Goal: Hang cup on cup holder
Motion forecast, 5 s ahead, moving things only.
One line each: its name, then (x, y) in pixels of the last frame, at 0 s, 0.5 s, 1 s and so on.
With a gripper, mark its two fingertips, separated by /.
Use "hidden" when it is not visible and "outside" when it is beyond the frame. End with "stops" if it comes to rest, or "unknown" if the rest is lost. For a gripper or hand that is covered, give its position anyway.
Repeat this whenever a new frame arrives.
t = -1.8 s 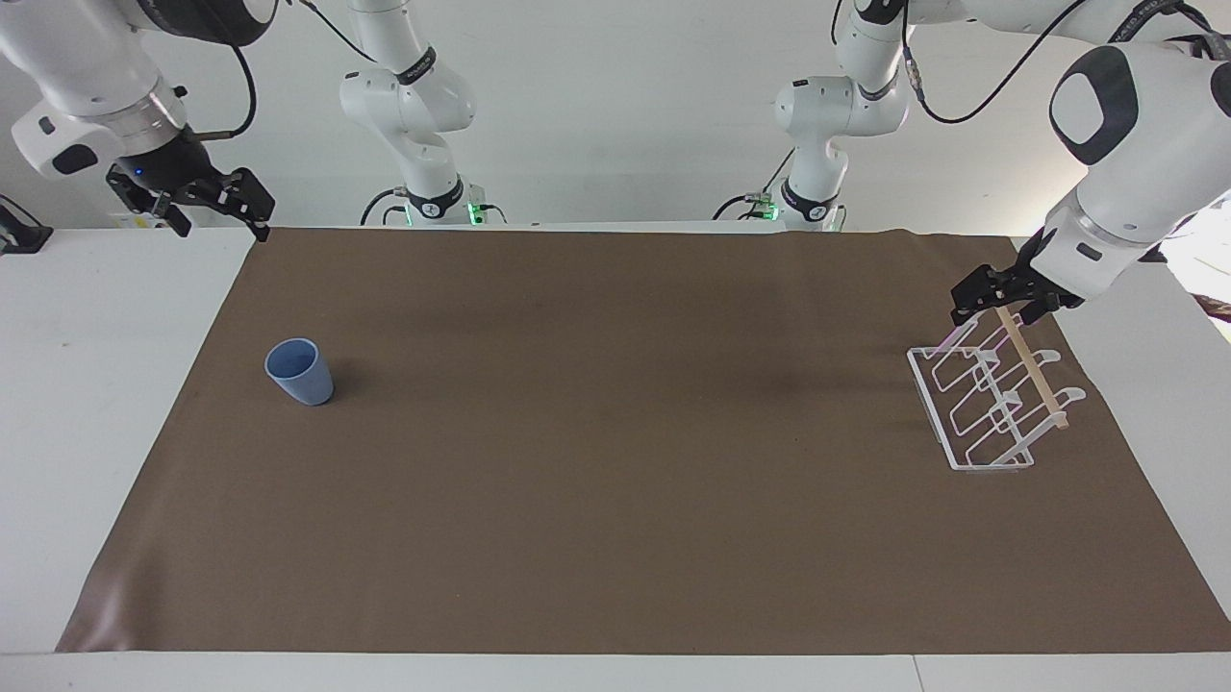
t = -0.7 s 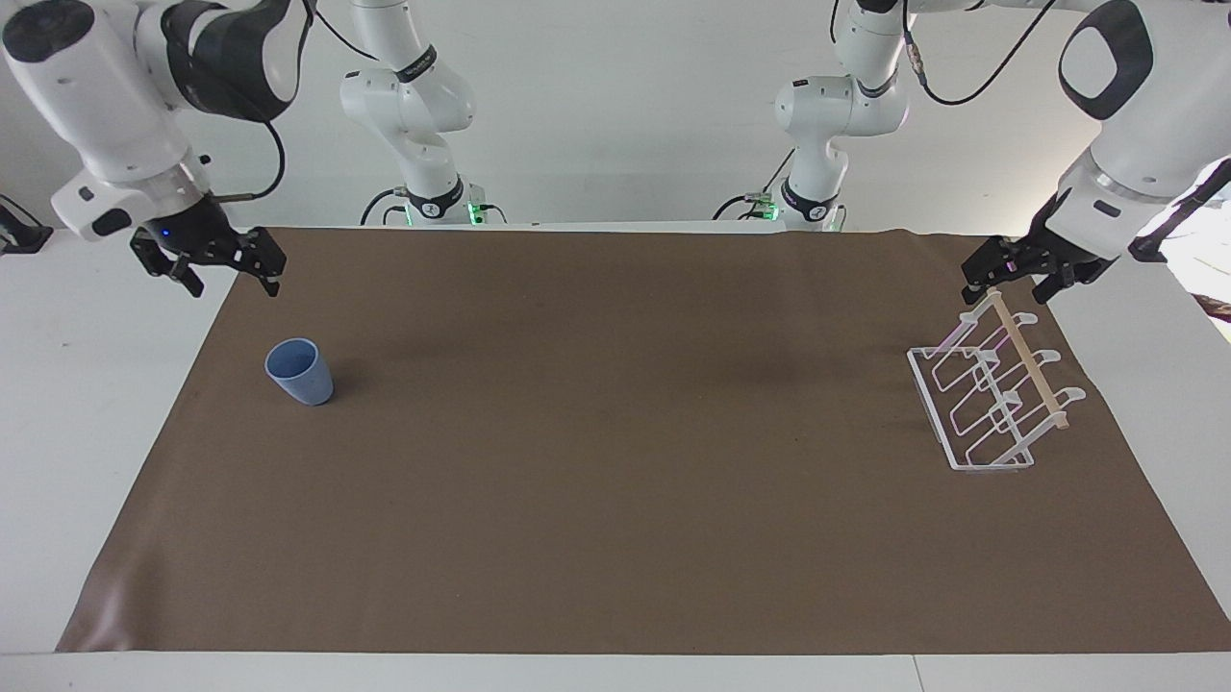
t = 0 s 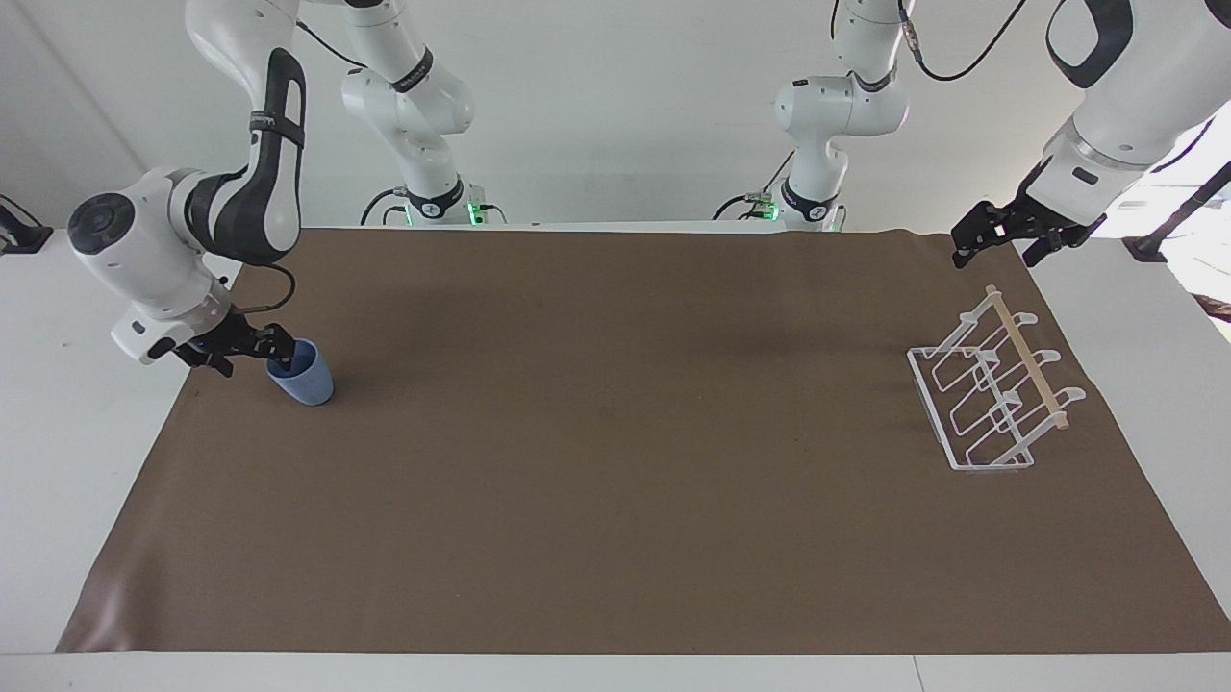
blue plastic cup: (300, 371) (300, 371) (300, 369) (323, 337) (430, 294) (546, 255) (608, 242) (652, 239) (664, 240) stops
robot's left gripper: (962, 261)/(1027, 259) (965, 253)/(1030, 250) (965, 253)/(1030, 250) (963, 253)/(1028, 250) (950, 239)/(1013, 236) (876, 249)/(916, 222) (793, 246)/(794, 202) (725, 216)/(712, 168) (711, 218)/(697, 168) (700, 241)/(686, 192) (676, 268)/(663, 220)
robot's right gripper: (232, 372)/(287, 367) (255, 377)/(299, 369) (279, 375)/(283, 374) (285, 348)/(288, 347) (425, 295)/(427, 293) (531, 270)/(533, 268) (587, 249)/(588, 248) (643, 247)/(645, 245) stops

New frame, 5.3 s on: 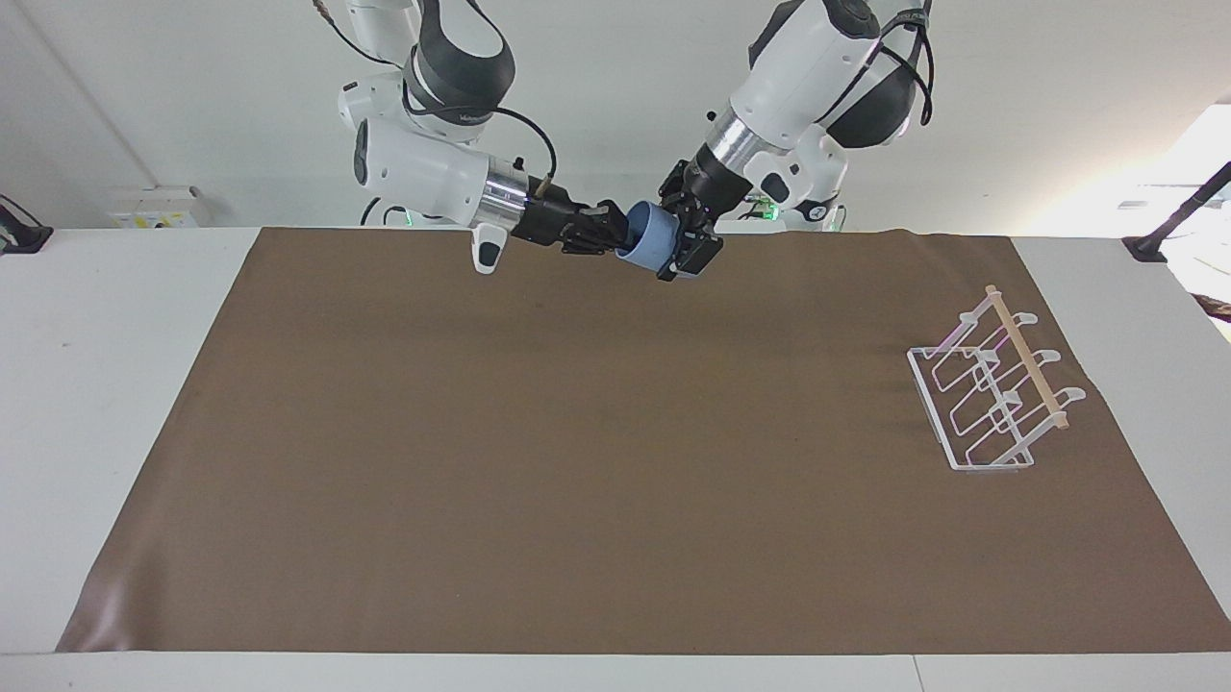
blue plastic cup: (664, 240) (664, 240) (677, 251) (749, 282) (893, 328) (981, 352) (1032, 372) (1029, 383) (1028, 387) (998, 402) (985, 411)
robot's left gripper: (665, 277)/(654, 233) (661, 276)/(652, 237) (652, 280)/(644, 242) (758, 316)/(753, 279) (906, 366)/(911, 325) (999, 380)/(1007, 332) (1053, 404)/(1055, 355) (1041, 416)/(1040, 368) (1054, 413)/(1050, 365) (1034, 429)/(1032, 372) (1054, 395)/(1058, 335)
robot's right gripper: (643, 248)/(645, 247) (641, 249)/(643, 248) (557, 281)/(591, 265) (339, 312)/(391, 314) (214, 249)/(286, 260) (200, 230)/(274, 233) (226, 236)/(297, 234) (245, 238)/(315, 234) stops

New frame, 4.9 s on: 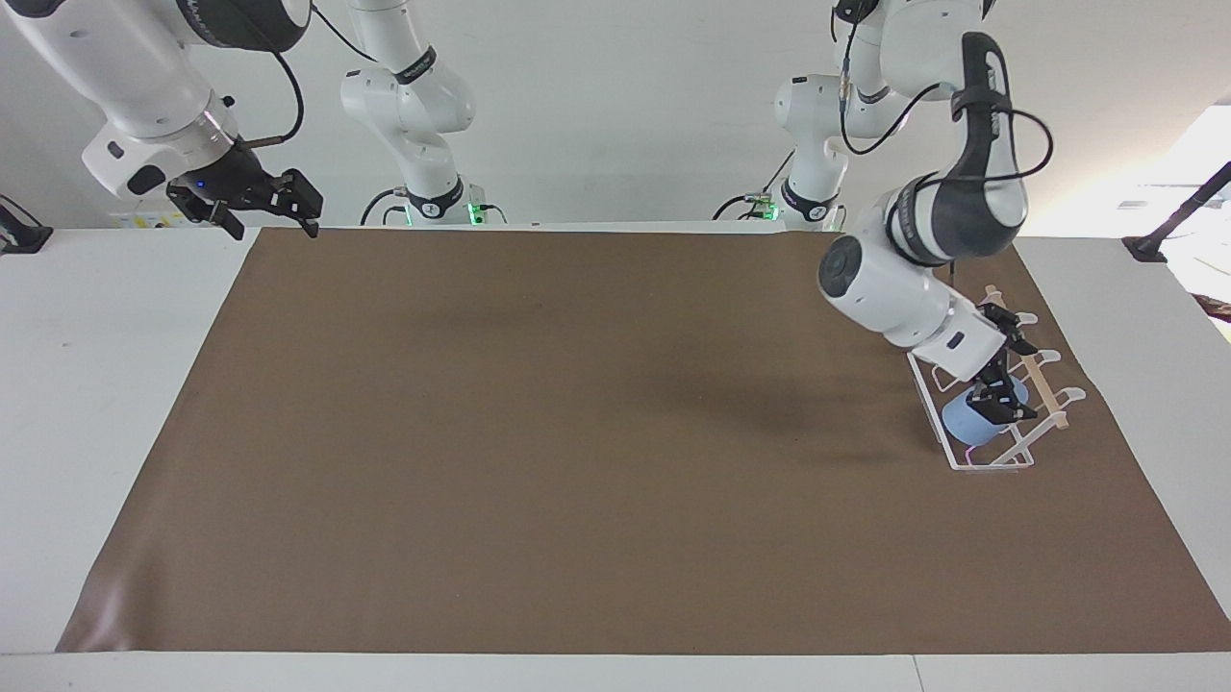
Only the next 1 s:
robot's left gripper: (1034, 412)/(1034, 353) (1057, 369)/(1089, 318) (956, 316)/(1016, 299)

